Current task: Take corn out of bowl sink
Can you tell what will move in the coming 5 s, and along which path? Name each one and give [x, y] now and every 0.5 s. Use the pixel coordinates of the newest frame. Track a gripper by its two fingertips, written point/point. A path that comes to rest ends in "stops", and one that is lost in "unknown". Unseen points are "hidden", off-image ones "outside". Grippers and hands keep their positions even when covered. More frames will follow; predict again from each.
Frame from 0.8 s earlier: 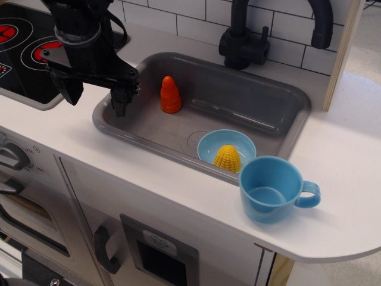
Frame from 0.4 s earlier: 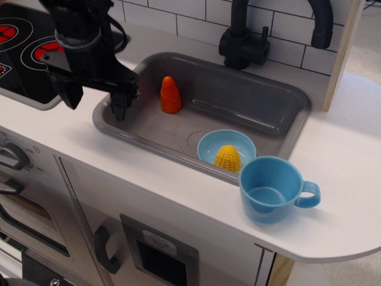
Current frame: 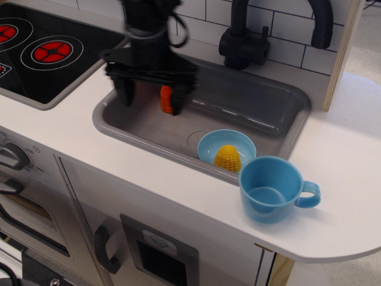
yellow toy corn: [227, 160] [227, 160] [227, 161] [226, 162] [225, 162] [224, 158] [222, 132] [205, 115] [176, 103] [192, 110] [204, 122]
black robot gripper: [127, 106]/[176, 115] [171, 117]/[219, 125] [186, 136]/[234, 144] [193, 150]/[240, 157] [202, 157]/[241, 163] [209, 158]/[239, 162] [207, 132]/[237, 132] [189, 114]/[219, 113] [162, 103]/[190, 101] [179, 110]/[206, 109] [193, 122]/[219, 121]

